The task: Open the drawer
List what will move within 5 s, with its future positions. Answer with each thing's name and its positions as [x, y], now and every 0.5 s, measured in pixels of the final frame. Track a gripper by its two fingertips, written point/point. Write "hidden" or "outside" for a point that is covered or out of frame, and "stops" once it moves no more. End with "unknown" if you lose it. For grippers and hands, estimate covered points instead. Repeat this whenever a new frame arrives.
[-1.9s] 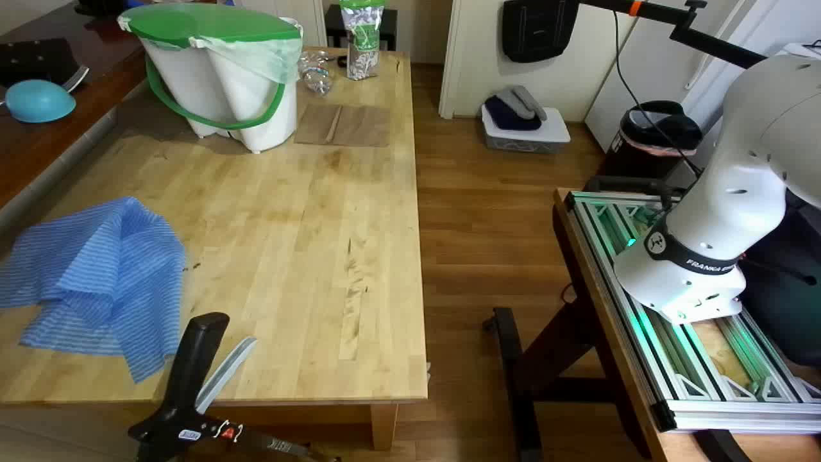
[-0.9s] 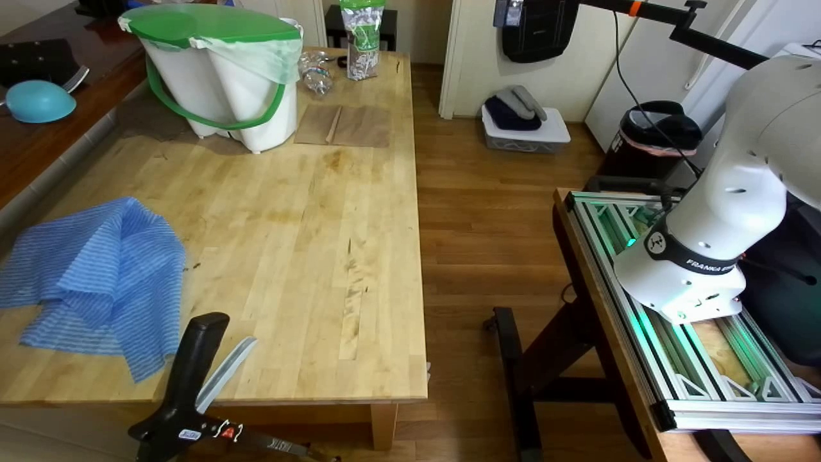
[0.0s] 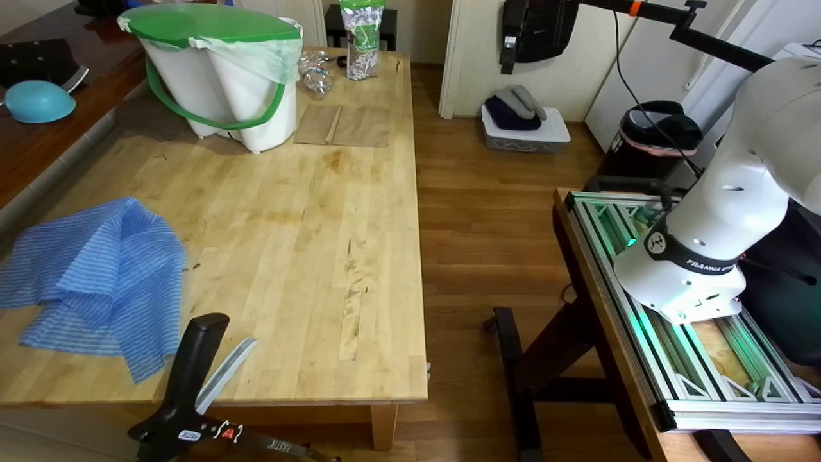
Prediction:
gripper: [507, 74]/[507, 66] [490, 99]/[482, 96] [499, 139]/[484, 126] [497, 149]/[481, 134] [483, 138]/[469, 119] [470, 165]/[454, 146] [460, 191]/[442, 177] [460, 191]/[442, 177] [460, 191]/[442, 177] [456, 194]/[439, 181] [442, 195]/[424, 181]

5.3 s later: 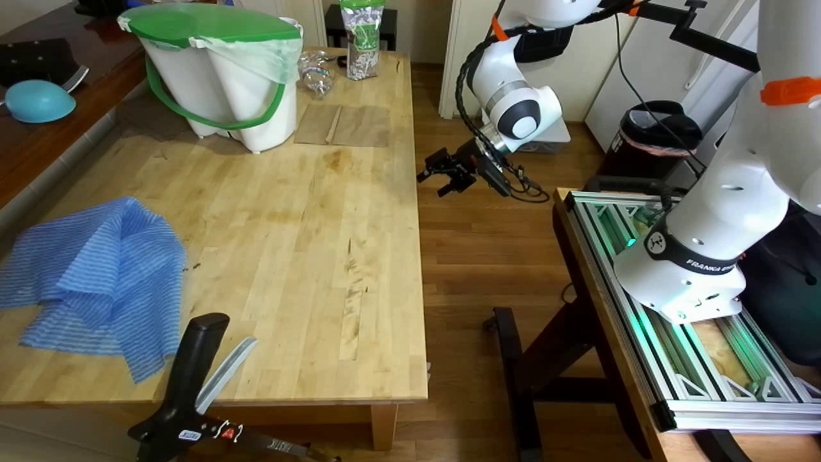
gripper: [438, 196]/[419, 182] [430, 199]/[417, 191] [430, 200]/[418, 194] [439, 199]/[425, 192] [453, 192]/[438, 184] [455, 180]/[435, 168] [445, 182]/[426, 171] [439, 181]/[419, 168] [430, 178]/[410, 163] [423, 182]/[404, 168] [420, 191]/[403, 179]

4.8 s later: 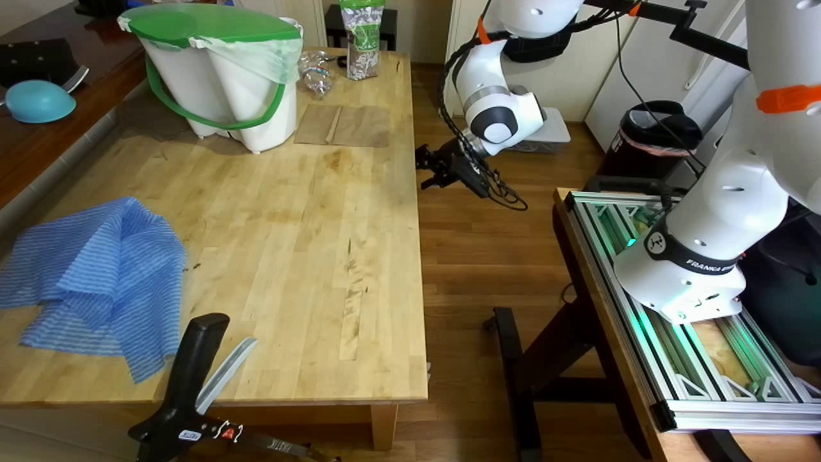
wooden drawer with grey front: hidden hidden hidden hidden [388, 210] [416, 210] stops
gripper: [421, 187]/[403, 175] [418, 194]/[404, 184] [407, 189]/[402, 186] [415, 190]/[413, 189] [448, 192]/[446, 190] [474, 193]/[472, 191] [478, 193]/[476, 191] [489, 188]/[475, 182] [501, 182]/[477, 175] [501, 167]/[477, 160] [488, 154]/[465, 144]

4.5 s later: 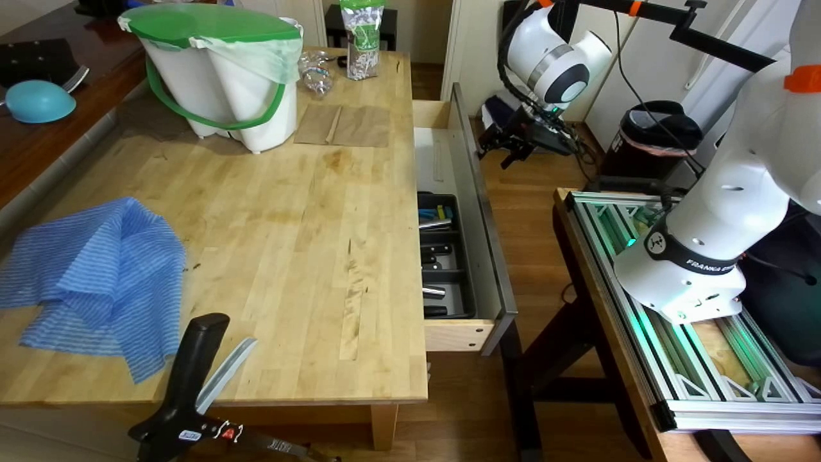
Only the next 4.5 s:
wooden drawer with grey front: [419, 210] [418, 210] [416, 210] [416, 210] [419, 210] [433, 210] [450, 210] [462, 210] [468, 210] [474, 210]
gripper: [501, 168]/[477, 161] [490, 154]/[467, 145] [475, 158]/[452, 150] [483, 160]/[458, 157] [487, 165]/[461, 164] [501, 167]/[474, 169] [518, 160]/[492, 163] [524, 146]/[497, 147] [502, 128]/[484, 137] [509, 97]/[505, 117]

